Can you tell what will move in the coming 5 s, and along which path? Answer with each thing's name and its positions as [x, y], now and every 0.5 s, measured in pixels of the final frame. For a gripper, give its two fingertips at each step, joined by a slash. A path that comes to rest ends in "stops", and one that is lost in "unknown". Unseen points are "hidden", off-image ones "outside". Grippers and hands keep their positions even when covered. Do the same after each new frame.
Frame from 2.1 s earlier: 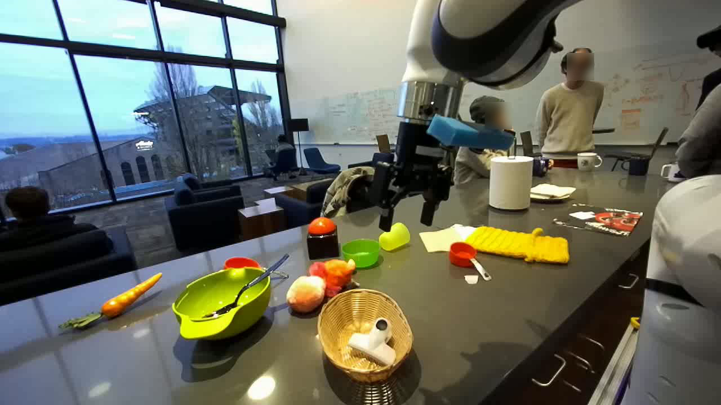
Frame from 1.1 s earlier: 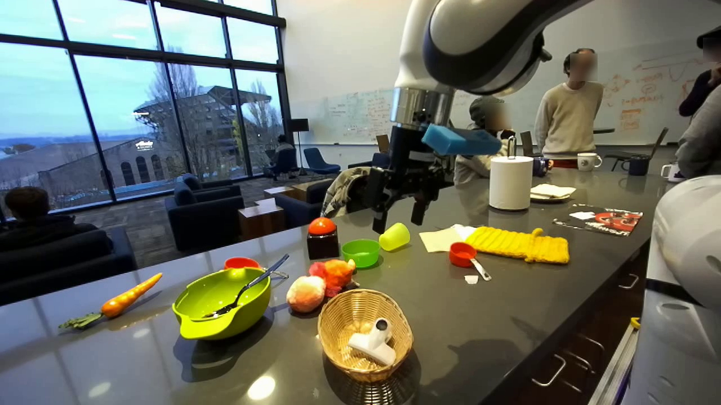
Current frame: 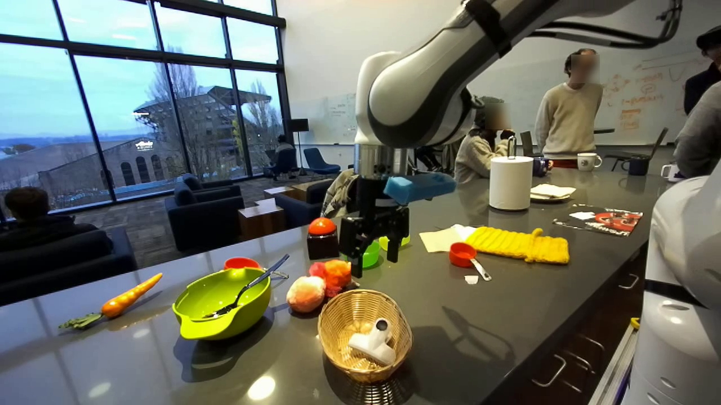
gripper: [390, 262]/[358, 275] [386, 275]/[354, 289] [383, 284]/[351, 298] [384, 294]/[351, 308] [385, 302]/[352, 317] [387, 313]/[353, 329] [389, 315]/[356, 332] [387, 319]/[355, 334] [387, 326]/[358, 340] [378, 331]/[365, 338] [372, 328]/[361, 333]

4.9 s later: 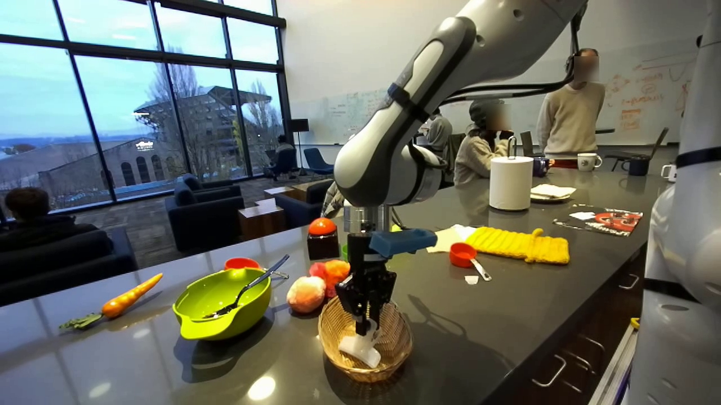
white plastic nozzle: [362, 344] [359, 341] [358, 331] [357, 302] [362, 254] [365, 215] [364, 205] [357, 205] [358, 214] [366, 229] [366, 240]
gripper: [373, 329]/[362, 334] [367, 325]/[359, 329] [363, 316]/[357, 317] [363, 288]/[358, 290] [368, 239]/[363, 241] [368, 205]/[364, 207] [364, 195]/[360, 197] [359, 197]/[356, 199] [356, 206]/[353, 209] [365, 217]/[354, 224] [363, 218]/[338, 231]

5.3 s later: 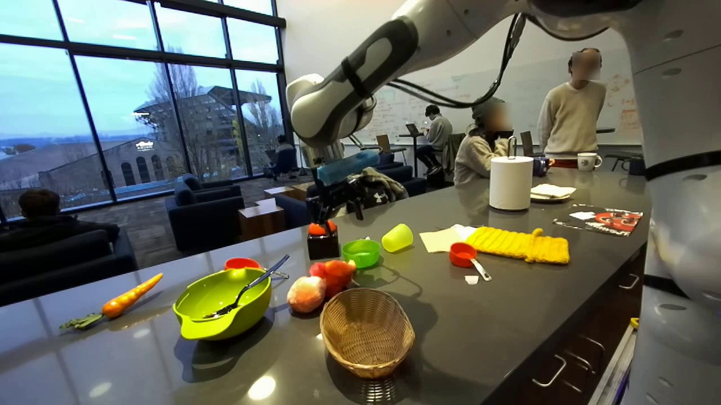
gripper: [360, 220]/[332, 235] [392, 225]/[359, 243] [440, 254]/[402, 265] [489, 271]/[448, 276] [512, 265]/[469, 267] [482, 253]/[440, 255] [441, 229]/[403, 231] [454, 231]/[419, 232] [477, 238]/[443, 239] [512, 238]/[477, 237] [536, 232]/[503, 231]

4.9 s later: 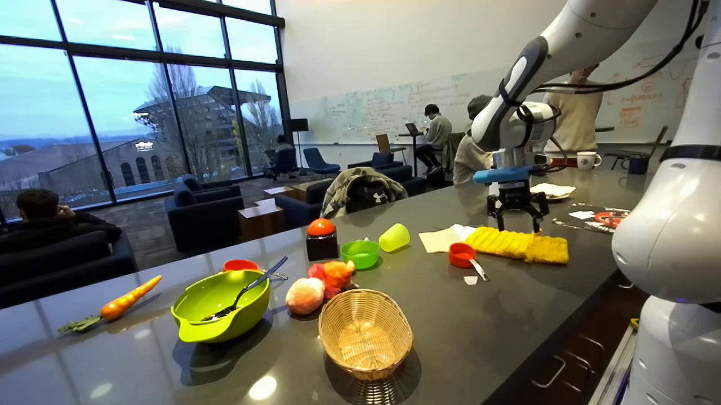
gripper: [536, 232]/[503, 231] [532, 231]/[499, 231] [532, 231]/[499, 231] [546, 240]/[512, 240] [552, 243]/[518, 241] [549, 249]/[516, 247] [545, 254]/[514, 252] [534, 261]/[522, 260] [529, 261]/[528, 260] [535, 254]/[534, 254] [536, 237]/[535, 237]

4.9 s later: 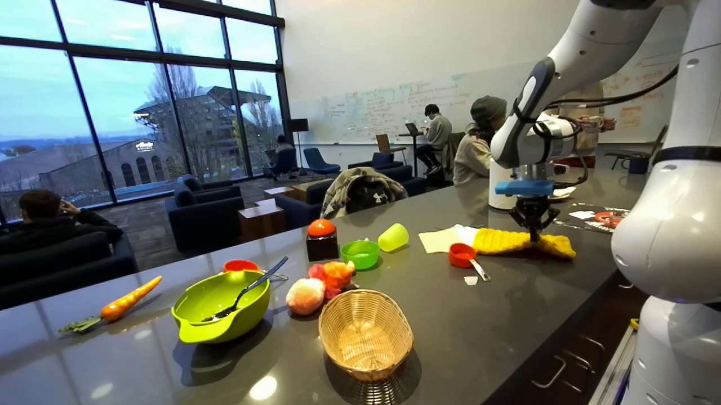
yellow knitted cloth: [524, 243] [526, 240] [528, 236] [530, 230] [532, 217] [524, 207] [509, 201] [477, 204] [489, 213] [485, 221] [473, 220]
gripper: [536, 240]/[535, 240] [538, 225]/[536, 225] [539, 211]/[538, 211] [538, 197]/[536, 197] [538, 182]/[536, 182] [530, 166]/[528, 166] [509, 156]/[508, 156] [481, 161]/[479, 161] [485, 165]/[484, 165] [481, 158]/[479, 159] [473, 141]/[471, 142]

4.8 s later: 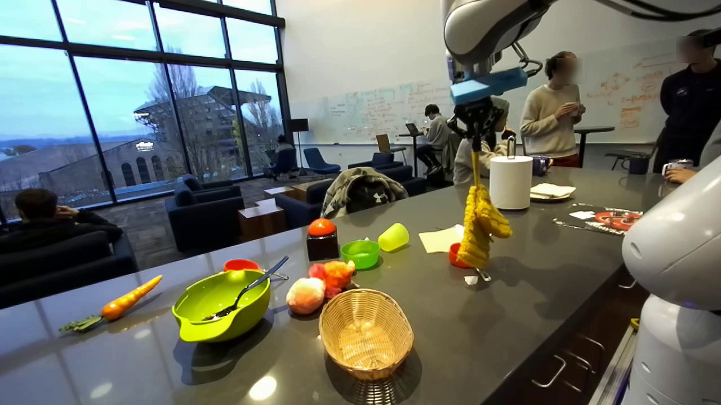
yellow knitted cloth: [481, 224] [461, 214] [436, 208] [421, 196] [409, 194] [390, 203] [379, 207] [370, 226] [368, 259] [390, 266] [400, 255]
gripper: [478, 149]/[476, 149] [462, 130]/[460, 131] [443, 118]/[442, 118] [423, 102]/[422, 103] [406, 98]/[405, 99] [381, 98]/[380, 99] [374, 92]/[373, 93] [362, 112]/[361, 113] [376, 165]/[374, 166] [391, 170]/[389, 170] [394, 144]/[393, 145]

